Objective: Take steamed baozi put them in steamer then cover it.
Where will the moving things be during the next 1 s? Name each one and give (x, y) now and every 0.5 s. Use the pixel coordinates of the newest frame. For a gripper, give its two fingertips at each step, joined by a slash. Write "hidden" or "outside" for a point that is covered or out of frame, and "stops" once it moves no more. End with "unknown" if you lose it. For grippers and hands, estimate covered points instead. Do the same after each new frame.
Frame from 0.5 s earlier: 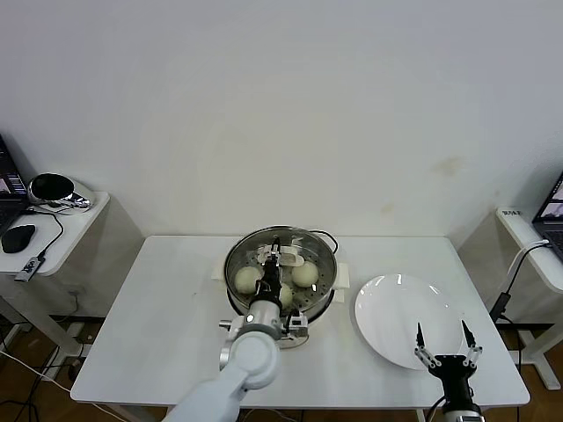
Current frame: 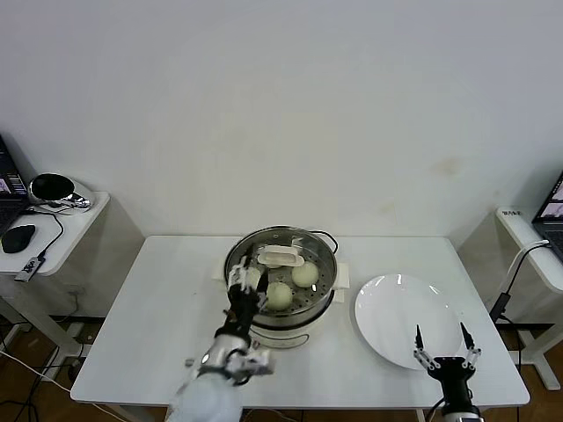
robot's left gripper: (261, 244)/(271, 263) (177, 289)/(216, 302) (140, 341)/(182, 342)
robot's right gripper: (466, 326)/(425, 327) (448, 328)/(409, 331) (425, 338)/(387, 342)

